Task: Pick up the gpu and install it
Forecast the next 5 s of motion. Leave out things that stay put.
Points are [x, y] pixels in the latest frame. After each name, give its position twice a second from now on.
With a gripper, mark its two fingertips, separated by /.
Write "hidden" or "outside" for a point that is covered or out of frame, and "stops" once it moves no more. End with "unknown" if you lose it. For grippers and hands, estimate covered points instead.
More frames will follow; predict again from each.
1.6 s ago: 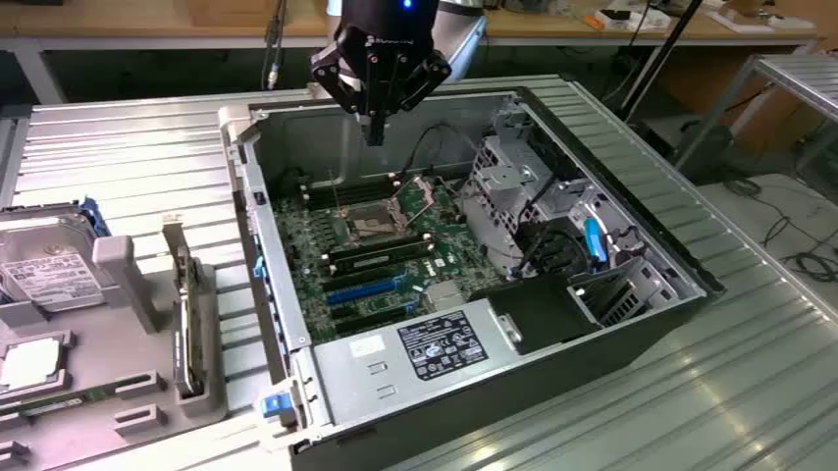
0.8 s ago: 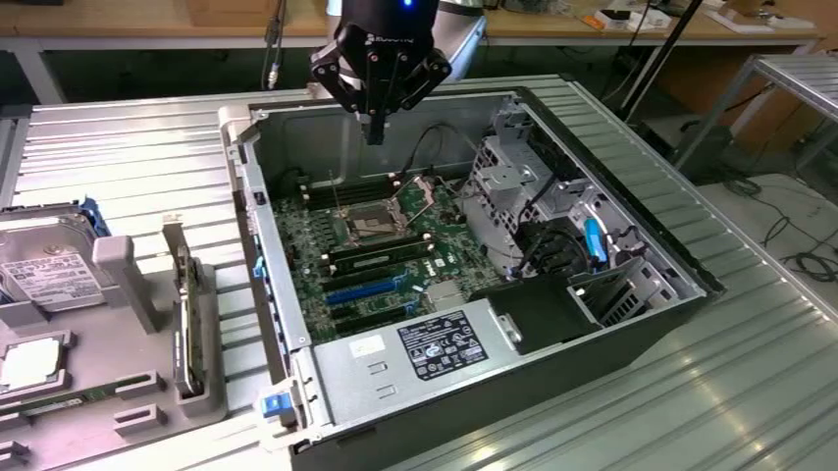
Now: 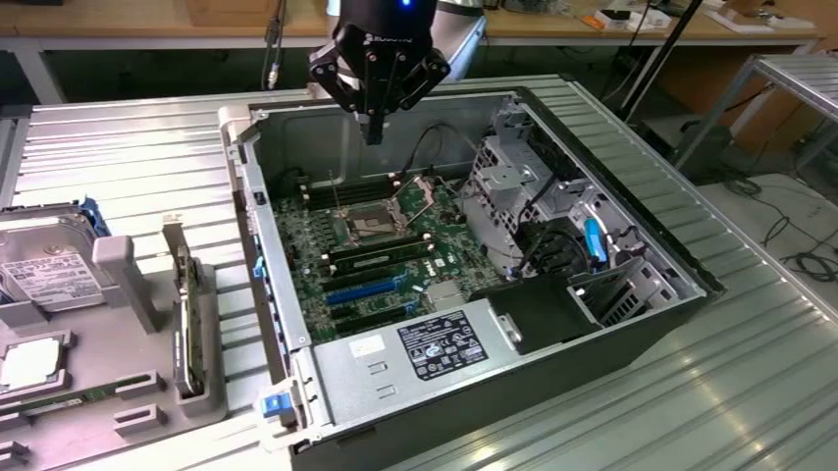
gripper: [373, 138]/[373, 138] [369, 139]/[368, 139] [364, 139]/[364, 139] [364, 139]/[363, 139] [361, 140]/[361, 140] [356, 141]/[356, 141] [352, 142]/[351, 142] [343, 143]/[343, 143] [334, 145]/[333, 145] [329, 146]/[329, 146] [323, 147]/[322, 147]

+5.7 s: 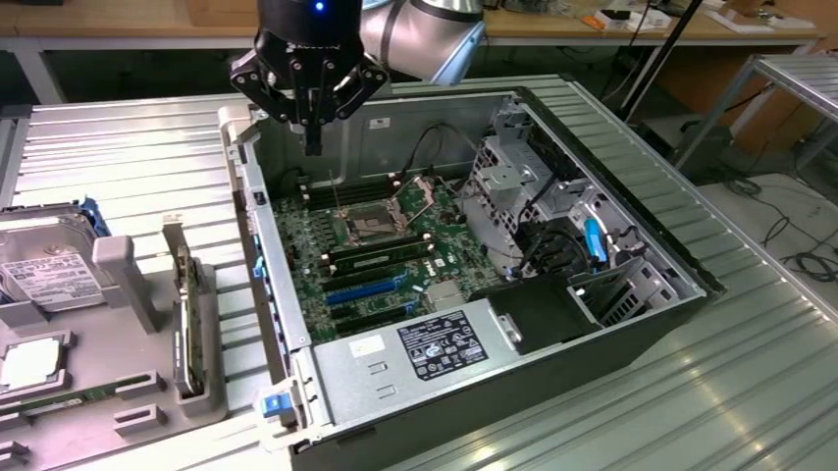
gripper: [314, 149]/[313, 149] [308, 150]/[307, 150] [304, 151]/[303, 151] [300, 152]/[299, 152] [296, 152]/[296, 152] [293, 153]/[293, 153] [291, 154]/[290, 154] [288, 154]/[287, 154] [285, 155]/[284, 155] stops

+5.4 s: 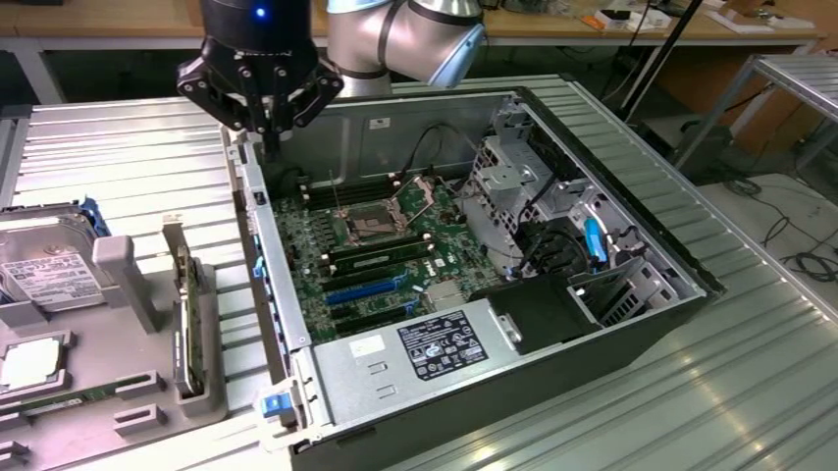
gripper: [275, 157]/[275, 157] [273, 157]/[272, 157] [267, 158]/[266, 158] [260, 160]/[259, 160] [254, 161]/[253, 161] [250, 162]/[249, 162] [243, 162]/[242, 162] [233, 164]/[233, 164] [226, 165]/[225, 165] [217, 166]/[216, 166] [206, 167]/[205, 167]

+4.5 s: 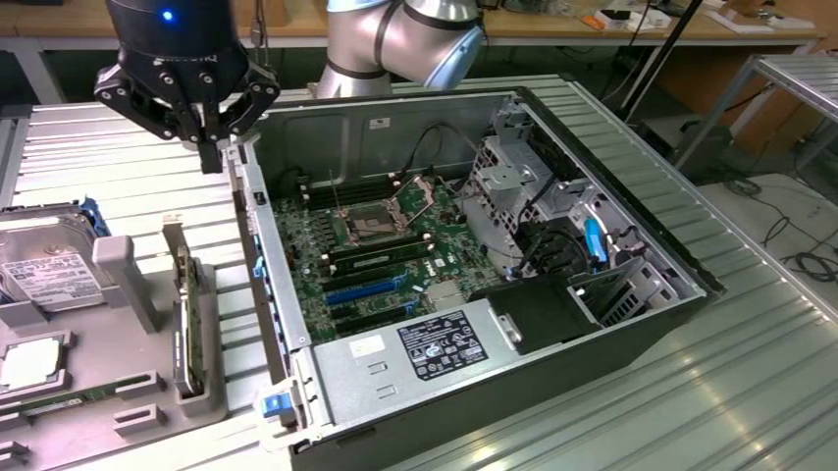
gripper: [217, 166]/[216, 166] [206, 167]/[205, 167] [196, 168]/[195, 169] [180, 170]/[180, 170] [170, 172]/[170, 172] [156, 174]/[155, 174] [152, 174]/[152, 174] [152, 174]/[152, 174] [152, 174]/[151, 175] [153, 179]/[152, 179] [153, 187]/[152, 187]

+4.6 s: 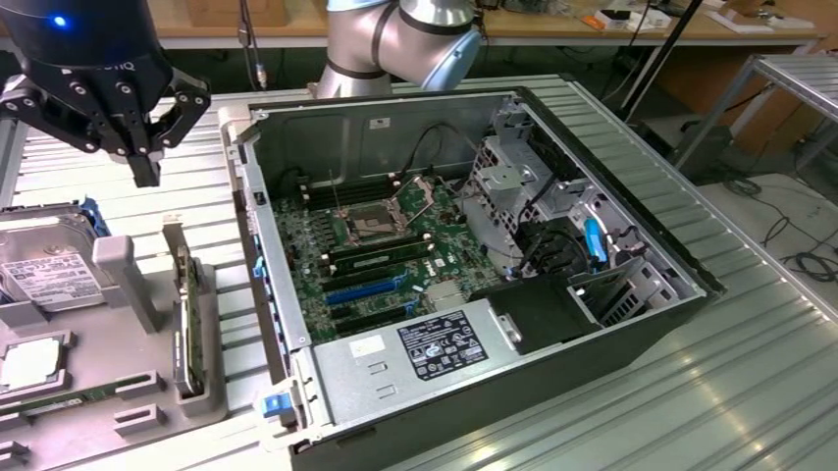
gripper: [153, 179]/[152, 180] [153, 189]/[153, 189] [154, 195]/[153, 195] [154, 200]/[153, 200] [154, 204]/[153, 204] [155, 207]/[154, 207] [155, 213]/[154, 213] [155, 217]/[154, 217] [176, 215]/[133, 220] stops

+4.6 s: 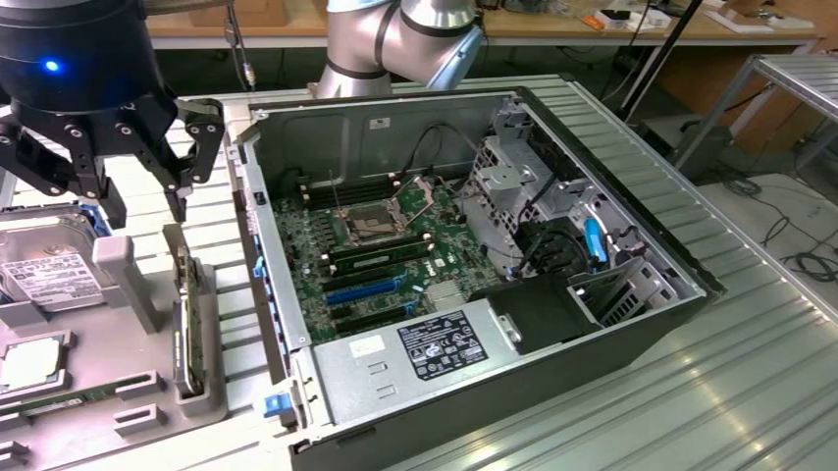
gripper: [181, 213]/[126, 220] [182, 216]/[128, 222] [184, 221]/[130, 227] [185, 224]/[132, 231] [186, 227]/[134, 234] [187, 229]/[134, 236] [187, 231]/[135, 238] [189, 235]/[138, 242] [190, 240]/[140, 247] [192, 244]/[142, 251] [193, 246]/[143, 253]

